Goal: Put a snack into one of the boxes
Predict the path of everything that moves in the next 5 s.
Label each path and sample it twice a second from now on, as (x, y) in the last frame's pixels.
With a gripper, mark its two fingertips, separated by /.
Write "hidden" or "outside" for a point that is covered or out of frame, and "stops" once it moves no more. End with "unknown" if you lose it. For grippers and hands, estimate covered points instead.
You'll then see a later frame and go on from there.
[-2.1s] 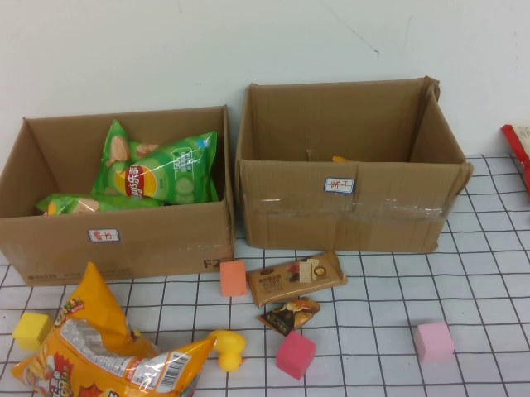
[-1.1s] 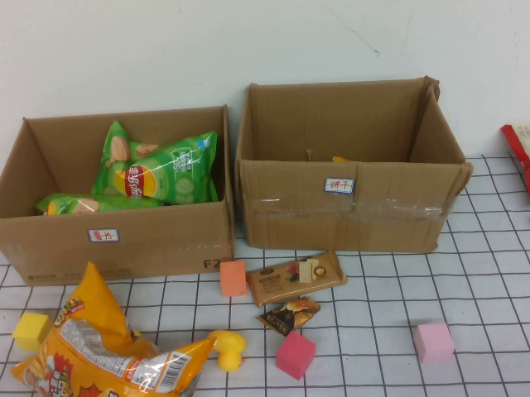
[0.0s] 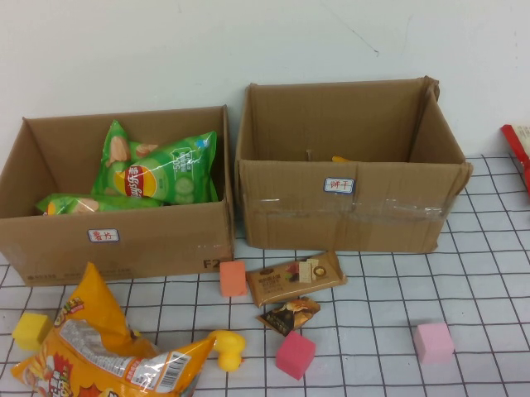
orange chip bag: (108, 351) (108, 351) (108, 351) (108, 356) (109, 369) (111, 290) (113, 233) (85, 250) (64, 282) (63, 288) (63, 288)
robot's left gripper: outside (8, 268)/(62, 269) (61, 282)/(111, 293) (75, 295)/(121, 307) (85, 314)/(89, 315) (58, 241)/(59, 242) (48, 143)/(49, 143) (52, 108)/(52, 108) (54, 108)/(54, 108) (43, 195)/(93, 227) (90, 250)/(124, 293)

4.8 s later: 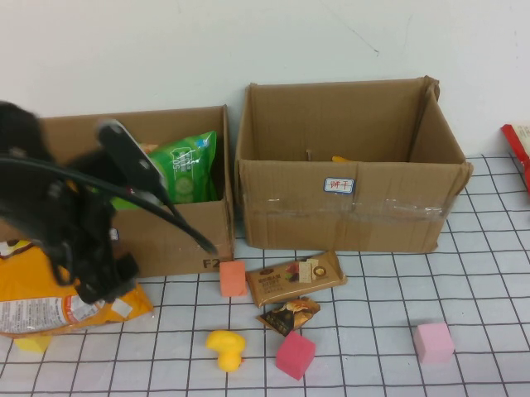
orange chip bag: (63, 288) (63, 288) (62, 288) (58, 291) (64, 263) (84, 183) (105, 126) (111, 166) (109, 162) stops
yellow foam cube: (33, 332) (33, 332) (33, 333) (29, 339) (25, 346) stops
robot's left gripper: (90, 234)/(125, 279) (71, 248)/(105, 290) (70, 255)/(104, 295) (75, 274)/(90, 290) (80, 272)/(87, 278) (76, 135)/(86, 143) (93, 111)/(102, 116) (99, 139)/(137, 163) (48, 49)/(49, 49) outside outside

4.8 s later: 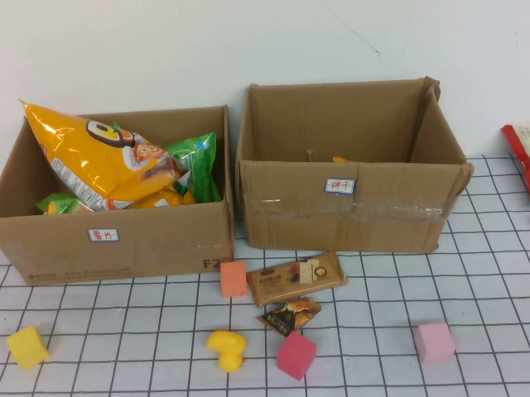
small dark snack packet: (290, 315) (290, 315) (290, 315) (290, 315) (290, 315) (290, 315) (290, 316) (287, 306) (278, 279) (273, 262) hidden
robot's right gripper: outside outside (449, 307)/(449, 307) (344, 334)/(335, 302) (310, 342)/(300, 302) (284, 319)/(279, 282) (279, 328)/(289, 295) (280, 333)/(294, 305) (286, 311)/(287, 309) (259, 203)/(260, 203) (320, 71)/(321, 71)

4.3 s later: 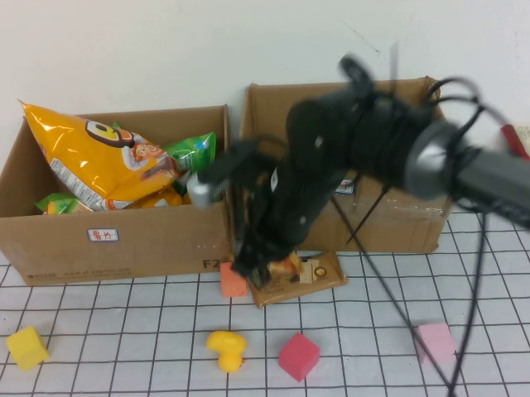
brown wafer bar packet: (296, 279) (296, 279) (296, 279) (296, 279) (296, 279) (296, 279) (296, 279) (296, 279) (296, 279) (299, 285) (303, 295)
robot's right gripper: (258, 261)/(259, 260) (296, 99)/(296, 99) (336, 110)/(366, 90) (359, 70)/(364, 66) (307, 188)/(307, 188) (293, 298)/(282, 269) (282, 304)/(270, 268) (272, 305)/(267, 266) (279, 305)/(275, 267) (284, 308)/(284, 275) (271, 313)/(275, 295)

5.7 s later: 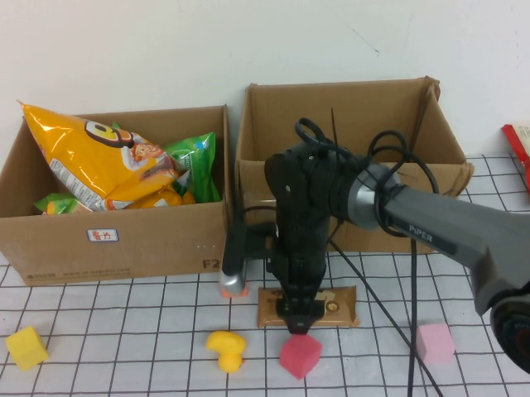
brown wafer bar packet: (307, 307) (307, 310) (302, 282) (304, 167) (306, 52) (284, 146) (275, 184) stops
robot's right gripper: (298, 331)/(298, 290) (290, 336)/(291, 300) (269, 303)/(275, 274) (274, 161)/(287, 121) (280, 50)/(308, 24) (296, 83)/(325, 66) outside outside outside outside outside

